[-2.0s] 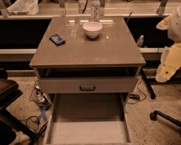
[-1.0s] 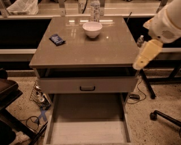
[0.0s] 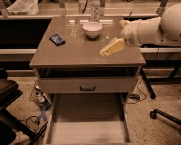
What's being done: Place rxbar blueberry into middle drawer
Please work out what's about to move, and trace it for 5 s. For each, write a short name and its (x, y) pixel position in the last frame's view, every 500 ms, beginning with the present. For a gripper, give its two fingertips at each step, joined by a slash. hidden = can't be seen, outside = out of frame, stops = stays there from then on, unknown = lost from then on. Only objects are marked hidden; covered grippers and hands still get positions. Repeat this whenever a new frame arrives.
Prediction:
robot gripper: (102, 54)/(101, 52) (99, 52)/(98, 50) (93, 53)/(92, 50) (77, 50)/(76, 47) (65, 49)/(64, 46) (55, 48)/(54, 45) (49, 47)/(49, 45) (50, 46)/(51, 43) (49, 44)/(53, 38) (48, 43)/(53, 37) (48, 45)/(53, 37)

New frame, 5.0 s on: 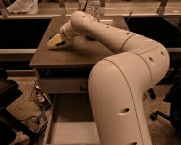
dark blue rxbar snack bar: (57, 40) (57, 40) (57, 40) (55, 41) (53, 42) (53, 42) (53, 42) (55, 39) (63, 31) (65, 15) (63, 12)
robot gripper: (48, 45)/(53, 37) (47, 46)/(53, 38) (48, 46)/(54, 38) (48, 45)/(52, 40) (49, 45)/(51, 41) (49, 44)/(51, 41) (49, 44)/(51, 41) (51, 42)/(53, 38) (58, 33)/(60, 30) (61, 18)/(63, 15) (59, 15)/(60, 12)

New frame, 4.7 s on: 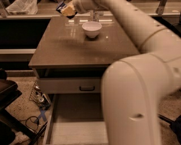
dark blue rxbar snack bar: (66, 10) (61, 13) (56, 15) (69, 11) (86, 4) hidden hidden (118, 7) (100, 22) (74, 44) (60, 53)
robot gripper: (62, 14)/(64, 10) (57, 16)/(59, 12) (52, 18)/(54, 14) (65, 14)/(66, 10) (81, 7)/(81, 4) outside outside (112, 9)/(112, 6) (94, 25)/(95, 21) (69, 47)/(70, 44) (56, 56)/(57, 53)

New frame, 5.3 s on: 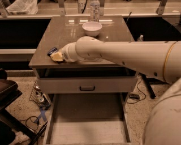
dark blue rxbar snack bar: (56, 55) (56, 55) (59, 51) (66, 48) (65, 39) (72, 35) (81, 32) (95, 32) (108, 34) (118, 46) (122, 52)
robot gripper: (52, 57)/(53, 54) (52, 57)/(53, 54) (55, 54)/(56, 51) (62, 51)/(63, 48) (61, 41)/(62, 38) (68, 37)/(69, 34) (77, 34)/(78, 31) (91, 35)/(92, 31) (102, 37)/(103, 34) (113, 48)/(113, 44) (116, 54)/(116, 50)

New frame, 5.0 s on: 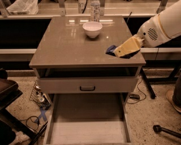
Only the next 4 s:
dark blue rxbar snack bar: (122, 52) (101, 66) (78, 92) (78, 103) (78, 108) (80, 110) (86, 115) (89, 119) (91, 124)
robot gripper: (116, 54)/(116, 50) (96, 70)/(96, 66) (75, 95)/(74, 91) (75, 106)/(75, 103) (75, 111)/(75, 107) (77, 113)/(77, 109) (84, 117)/(83, 114) (86, 121)/(86, 118) (89, 125)/(88, 122)

